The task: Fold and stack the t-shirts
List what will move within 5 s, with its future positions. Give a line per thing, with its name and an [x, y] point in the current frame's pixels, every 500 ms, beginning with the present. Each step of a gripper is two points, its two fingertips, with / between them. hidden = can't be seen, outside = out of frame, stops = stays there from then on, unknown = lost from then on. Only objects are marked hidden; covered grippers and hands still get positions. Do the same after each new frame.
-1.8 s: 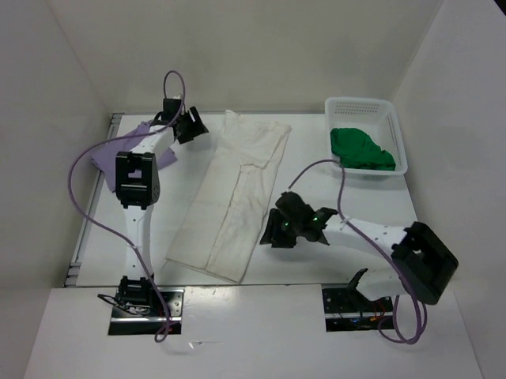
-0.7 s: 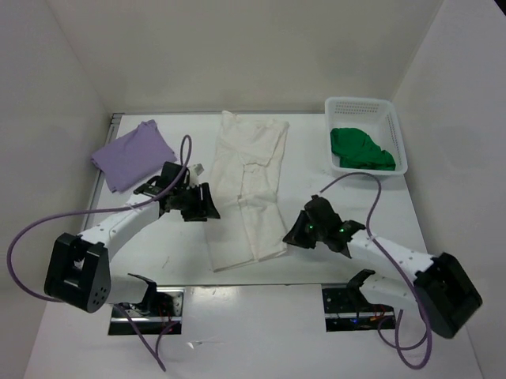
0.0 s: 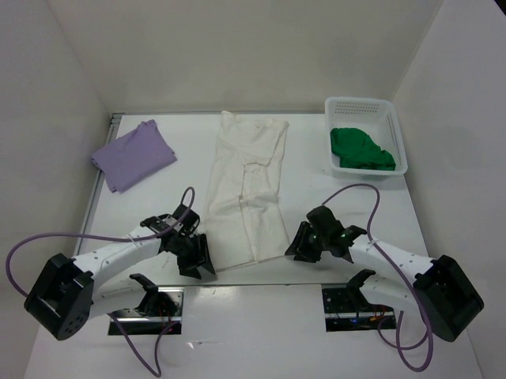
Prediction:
white t-shirt: [247, 193] [247, 193] [247, 193] [247, 193] [248, 195] [249, 185] [249, 172] [250, 168] stops
robot's left gripper: [202, 276]/[214, 271] [205, 280]/[215, 273] [209, 270]/[218, 263] [214, 265]/[216, 263] [217, 268]/[217, 268] [221, 226]/[221, 226] [211, 188]/[211, 188] [215, 169]/[215, 169] [202, 154]/[210, 148] [201, 199]/[212, 192] [208, 211]/[220, 205]
robot's right gripper: [286, 253]/[294, 258] [283, 250]/[289, 253] [284, 249]/[289, 252] [287, 251]/[289, 252] [287, 258]/[287, 258] [283, 217]/[283, 217] [285, 190]/[285, 190] [285, 167]/[285, 167] [281, 153]/[286, 155] [295, 189]/[295, 189] [285, 194]/[293, 198]

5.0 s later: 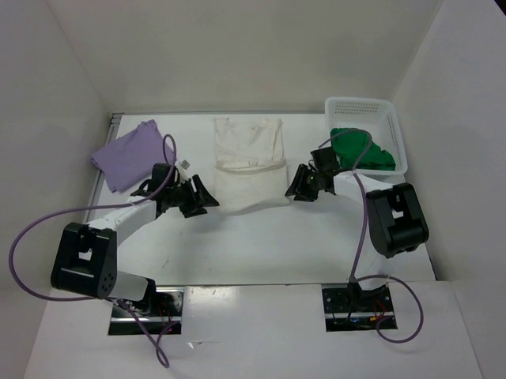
white t-shirt: [251, 167] [251, 166] [251, 164] [251, 165] [251, 165] [251, 165] [251, 165] [252, 166] [253, 175] [255, 189] [256, 193]
robot's left gripper: [207, 211]/[219, 204] [213, 218]/[225, 212] [213, 216]/[225, 210] [214, 214]/[226, 208] [214, 185]/[227, 178] [211, 169]/[226, 162] [217, 168]/[228, 162] [222, 161]/[222, 161] [213, 225]/[223, 222] [212, 227]/[224, 223] [219, 252]/[234, 246]
robot's right gripper: [286, 194]/[294, 198] [284, 186]/[285, 187] [280, 164]/[282, 165] [287, 178]/[292, 180] [283, 165]/[293, 169] [279, 158]/[289, 162] [278, 154]/[284, 156] [284, 160]/[284, 160] [308, 209]/[308, 209] [305, 224]/[311, 228] [289, 233]/[294, 235]

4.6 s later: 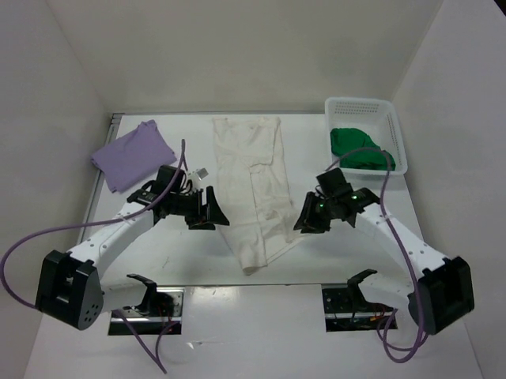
white t-shirt: [255, 192] [256, 193] [258, 194] [256, 188] [251, 176] [249, 175] [252, 178] stops
robot's left gripper: [216, 227]/[229, 223] [220, 246]/[236, 239] [242, 171]/[255, 165] [240, 168]/[252, 161] [233, 154]/[245, 147] [207, 191]/[219, 186] [200, 237]/[213, 229] [201, 233]/[216, 227] [207, 238]/[221, 233] [212, 233]/[224, 228] [212, 236]/[223, 231]
robot's right gripper: [295, 228]/[301, 231] [289, 224]/[296, 227] [308, 209]/[320, 217] [306, 224]/[315, 232] [295, 228]/[305, 237] [288, 224]/[297, 229] [292, 228]/[292, 228] [296, 258]/[310, 268] [260, 257]/[260, 257] [238, 244]/[242, 246] [250, 246]/[254, 248]

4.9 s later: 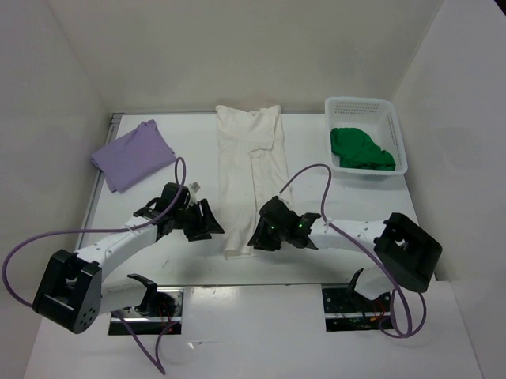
robot's left gripper: [212, 236]/[223, 231] [212, 238]/[223, 233] [212, 238]/[223, 233] [212, 238]/[223, 233] [212, 239]/[223, 234] [212, 246]/[224, 242] [214, 252]/[226, 249] [218, 253]/[230, 249] [219, 256]/[229, 254] [223, 257]/[233, 254] [230, 259]/[231, 259]
robot's right gripper: [249, 244]/[254, 246] [248, 247]/[252, 249] [246, 245]/[250, 247] [248, 248]/[250, 249] [250, 248]/[250, 248] [254, 247]/[254, 247] [263, 249]/[265, 249] [281, 225]/[287, 228] [304, 248]/[310, 253] [300, 242]/[307, 250] [299, 246]/[302, 248]

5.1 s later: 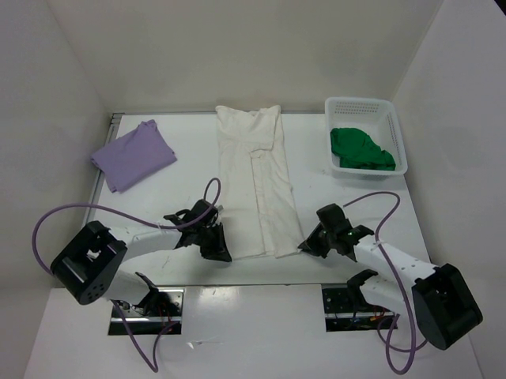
white t-shirt: [256, 182] [254, 192] [255, 178] [255, 169] [254, 167] [254, 168] [254, 168] [254, 170] [258, 178] [262, 187] [263, 194]
robot's left gripper: [230, 260]/[230, 260] [222, 270]/[222, 270] [215, 202]/[215, 202] [221, 168]/[221, 168] [210, 156]/[223, 149] [237, 191]/[245, 188] [236, 210]/[243, 207] [214, 202]/[222, 200] [231, 218]/[233, 217] [215, 241]/[219, 240] [215, 238]/[227, 231]
robot's right gripper: [300, 248]/[301, 248] [289, 272]/[289, 272] [297, 199]/[297, 199] [290, 162]/[290, 162] [284, 152]/[292, 156] [277, 175]/[277, 175] [273, 204]/[273, 204] [287, 202]/[287, 202] [280, 209]/[280, 209] [293, 234]/[294, 234] [296, 239]/[304, 246]

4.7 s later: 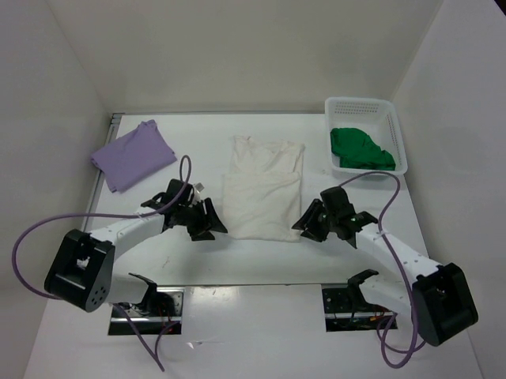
white t-shirt: [263, 190] [263, 197] [262, 204] [266, 203] [272, 189] [276, 177] [277, 174] [271, 178] [268, 180] [268, 180] [273, 181]
robot's left gripper: [215, 237]/[227, 231] [219, 238]/[229, 232] [228, 238]/[228, 238] [224, 227]/[224, 227] [239, 164]/[239, 164] [244, 148]/[252, 144] [251, 144]/[255, 142] [262, 185]/[265, 183] [238, 176]/[255, 167] [218, 180]/[235, 171] [244, 177]/[251, 174]
robot's right gripper: [293, 228]/[301, 234] [292, 240]/[299, 248] [292, 239]/[292, 239] [289, 242]/[289, 242] [311, 180]/[311, 180] [312, 162]/[312, 162] [295, 145]/[295, 145] [269, 158]/[269, 158] [265, 155]/[265, 155] [273, 128]/[283, 133] [285, 160]/[295, 164]

